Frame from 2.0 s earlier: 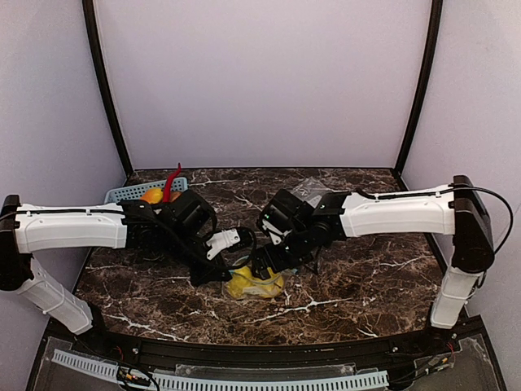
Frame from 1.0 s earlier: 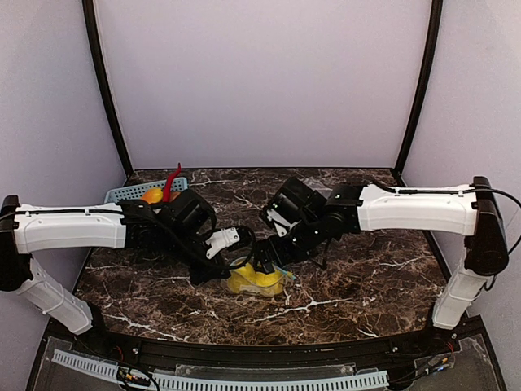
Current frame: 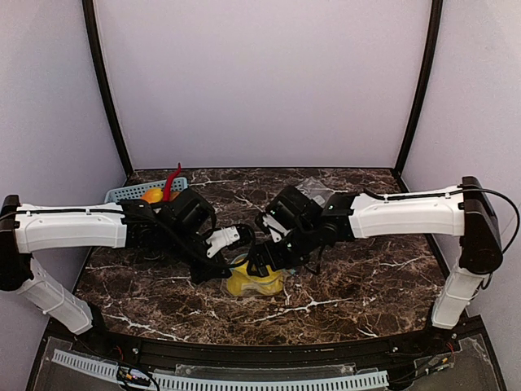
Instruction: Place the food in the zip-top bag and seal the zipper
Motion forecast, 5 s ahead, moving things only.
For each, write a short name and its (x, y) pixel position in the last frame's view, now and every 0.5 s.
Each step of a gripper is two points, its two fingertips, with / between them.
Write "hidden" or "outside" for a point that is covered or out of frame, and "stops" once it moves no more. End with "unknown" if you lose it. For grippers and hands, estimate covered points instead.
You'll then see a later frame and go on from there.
right gripper: (250, 274)/(265, 277) (248, 271)/(263, 275) (247, 267)/(261, 271) (244, 262)/(259, 266) (249, 265)/(263, 270) (252, 267)/(266, 272) (259, 248)/(277, 260) (291, 270)/(312, 284) (290, 268)/(299, 276) (287, 266)/(288, 270) (287, 267)/(289, 271)

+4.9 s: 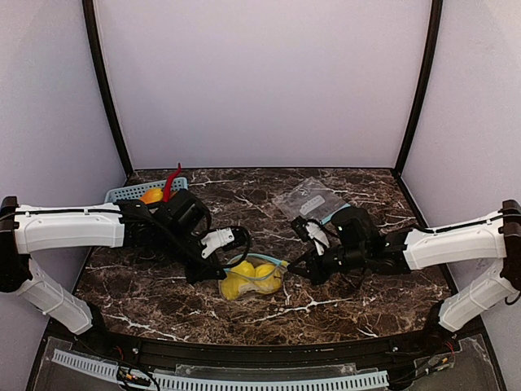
round yellow lemon: (268, 279) (268, 284) (270, 284) (270, 285) (269, 285) stops
left gripper: (225, 277)/(226, 274) (239, 261)/(245, 255) (271, 266)/(277, 262) (274, 267)/(280, 263) (277, 267)/(282, 264) (280, 268)/(284, 264) (281, 269)/(285, 266) (282, 271)/(285, 267) (279, 272)/(283, 269) (275, 274)/(279, 270) (274, 276)/(278, 270)

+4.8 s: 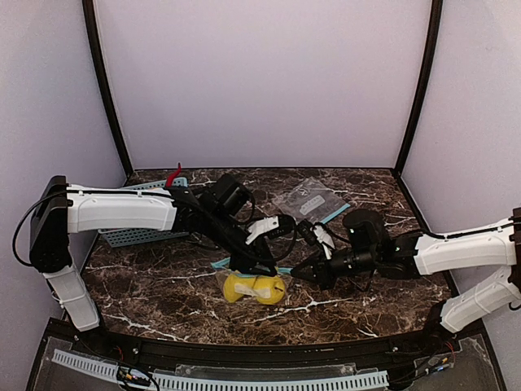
clear zip-top bag with blue zipper: (252, 282) (252, 282) (252, 282) (252, 282) (252, 282) (252, 282) (257, 281) (265, 280) (270, 280) (273, 277) (276, 276)
oblong yellow fruit: (239, 286) (238, 286) (238, 285) (238, 285) (239, 286) (240, 286) (245, 286) (254, 287) (258, 288) (260, 284) (263, 283)
round yellow lemon: (269, 289) (269, 289) (268, 289) (268, 289) (270, 287) (271, 285) (276, 283) (283, 280) (287, 280) (290, 277) (293, 275)
left gripper: (273, 276)/(277, 270) (275, 275)/(279, 270) (277, 274)/(282, 270) (275, 275)/(279, 271) (275, 273)/(279, 270) (275, 272)/(278, 269) (274, 270)/(277, 267) (271, 269)/(275, 266) (268, 270)/(271, 267) (265, 270)/(268, 267) (263, 270)/(265, 267)
right gripper: (291, 271)/(292, 275) (290, 272)/(292, 275) (290, 272)/(291, 275) (290, 270)/(292, 274) (290, 268)/(292, 272) (291, 265)/(292, 269) (295, 260)/(297, 264) (302, 256)/(303, 260) (307, 255)/(309, 259) (311, 253)/(313, 257) (315, 252)/(316, 256)

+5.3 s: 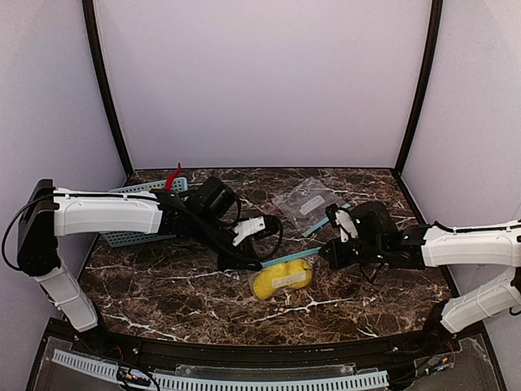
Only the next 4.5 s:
clear zip-top bag with blue zipper: (281, 275) (282, 273) (282, 273) (281, 267) (277, 264) (269, 262) stops
oblong yellow fruit: (268, 281) (269, 279) (268, 279) (268, 273) (267, 270) (261, 270) stops
round yellow lemon: (297, 274) (299, 272) (298, 273) (295, 267) (292, 261) (286, 257) stops
left gripper: (260, 270)/(262, 266) (254, 269)/(257, 266) (252, 271)/(255, 267) (246, 267)/(252, 262) (241, 260)/(248, 256) (229, 258)/(239, 249) (174, 233)/(181, 218) (137, 220)/(142, 201) (122, 219)/(127, 200) (116, 220)/(121, 201)
right gripper: (319, 250)/(321, 254) (321, 249)/(322, 253) (318, 250)/(320, 254) (316, 249)/(321, 258) (315, 244)/(329, 259) (322, 239)/(336, 256) (346, 229)/(359, 245) (369, 215)/(379, 234) (382, 207)/(391, 229) (388, 207)/(396, 230)

